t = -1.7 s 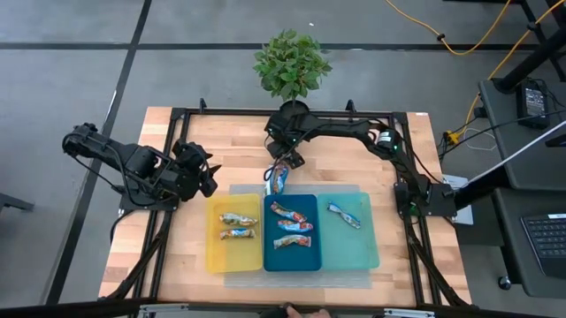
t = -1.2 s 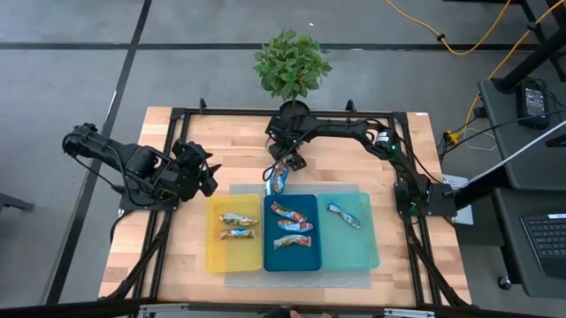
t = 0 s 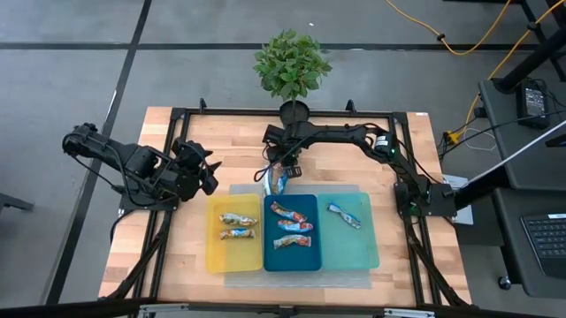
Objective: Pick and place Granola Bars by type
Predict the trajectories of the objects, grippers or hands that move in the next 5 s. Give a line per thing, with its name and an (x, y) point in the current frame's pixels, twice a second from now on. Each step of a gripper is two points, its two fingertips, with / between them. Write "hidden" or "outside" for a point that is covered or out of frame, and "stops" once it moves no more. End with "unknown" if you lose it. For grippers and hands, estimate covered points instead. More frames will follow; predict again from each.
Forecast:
red and blue granola bar: (276, 175) (277, 162) (279, 151) (292, 149) (310, 160) (301, 189) (295, 218) (286, 233) (283, 234) stops
robot's left gripper: (214, 154)/(221, 163) (216, 154)/(223, 164) (216, 155)/(223, 165) (216, 155)/(223, 165) (216, 155)/(223, 165) (216, 155)/(223, 165) (216, 160)/(223, 170) (216, 165)/(223, 175) (216, 166)/(223, 175) (216, 165)/(223, 174) (223, 167)/(230, 177)
robot's right gripper: (285, 163)/(284, 160) (280, 155)/(280, 153) (281, 149)/(281, 148) (295, 148)/(295, 147) (311, 155)/(311, 154) (301, 194)/(301, 193) (296, 212)/(296, 211) (285, 231)/(285, 231) (283, 235)/(283, 234) (288, 234)/(286, 221) (288, 199)/(288, 185)

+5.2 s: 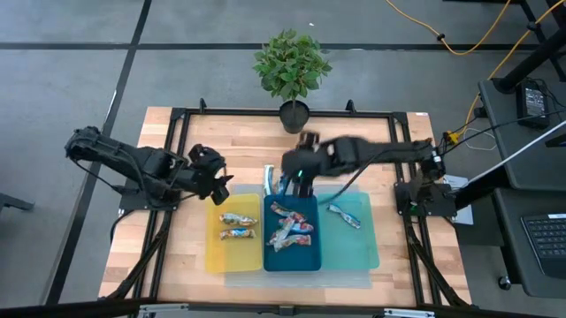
orange and silver granola bar: (268, 180) (268, 180) (268, 180) (268, 180) (268, 180) (269, 179) (269, 166) (264, 148) (251, 176) (241, 204) (239, 222)
robot's left gripper: (227, 166)/(233, 176) (247, 159)/(252, 173) (260, 163)/(265, 177) (267, 169)/(274, 180) (266, 172)/(274, 181) (269, 175)/(272, 179) (278, 154)/(279, 156) (269, 128)/(271, 131) (260, 164)/(260, 166) (249, 195)/(249, 197) (240, 216)/(241, 219)
robot's right gripper: (291, 175)/(293, 160) (311, 142)/(317, 127) (329, 139)/(334, 125) (332, 138)/(335, 123) (334, 131)/(336, 116) (334, 129)/(337, 114) (334, 130)/(337, 115) (333, 129)/(336, 113) (333, 126)/(335, 110) stops

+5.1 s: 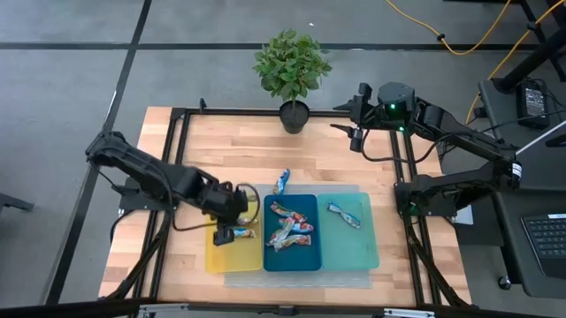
orange and silver granola bar: (239, 226) hidden (235, 252) stops
robot's left gripper: (238, 221)/(238, 224) (235, 239)/(235, 242) (239, 241)/(238, 244) (242, 238)/(240, 247) (238, 214)/(235, 225) (242, 179)/(244, 190) (264, 159)/(266, 169) (276, 141)/(278, 150) (281, 153)/(284, 162) (281, 172)/(283, 182) (283, 174)/(285, 181)
robot's right gripper: (331, 124)/(333, 109) (330, 124)/(333, 109) (330, 125)/(332, 110) (330, 125)/(332, 110) (330, 125)/(332, 110) (331, 127)/(333, 112) (333, 131)/(335, 116) (334, 132)/(336, 117) stops

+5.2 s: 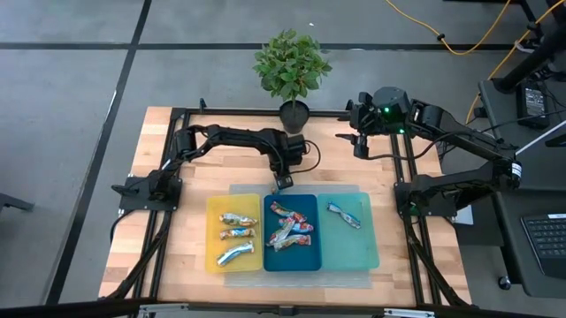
blue granola bar: (281, 182) (293, 137) (291, 116) (288, 105) (293, 110) (296, 109) (299, 105) (324, 130) (350, 154) (354, 180) (344, 205)
robot's left gripper: (283, 176)/(283, 178) (292, 145)/(292, 146) (281, 91)/(282, 92) (290, 96)/(291, 97) (296, 101)/(296, 103) (295, 99)/(297, 104) (266, 79)/(273, 93) (240, 77)/(250, 91) (242, 73)/(251, 88) (240, 77)/(249, 91) (239, 87)/(246, 101)
robot's right gripper: (336, 135)/(338, 121) (335, 134)/(337, 120) (317, 134)/(319, 119) (292, 136)/(289, 115) (284, 133)/(280, 112) (283, 126)/(282, 119) (288, 123)/(288, 120) (332, 141)/(331, 137) (355, 160)/(354, 157) (361, 200)/(360, 198) (346, 227)/(347, 225)

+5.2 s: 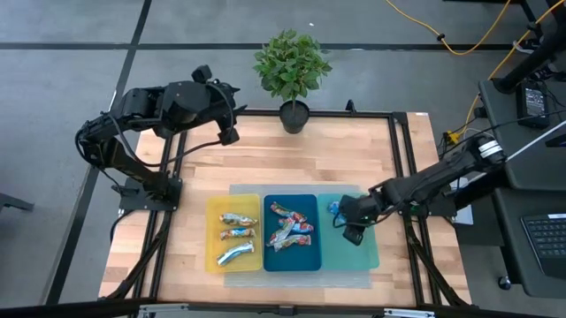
blue granola bar: (341, 216) (336, 226) stops
robot's left gripper: (240, 91)/(246, 105) (240, 93)/(246, 107) (229, 89)/(236, 103) (218, 133)/(218, 133) (216, 171)/(216, 171) (216, 172)/(216, 172) (224, 172)/(224, 172) stops
robot's right gripper: (346, 232)/(347, 229) (342, 234)/(345, 229) (330, 184)/(333, 173) (357, 131)/(357, 130) (362, 133)/(363, 133) (369, 142)/(369, 142) (367, 156)/(367, 155) (354, 171)/(354, 171) (354, 170)/(354, 169) (353, 182)/(353, 180) (353, 181)/(353, 180)

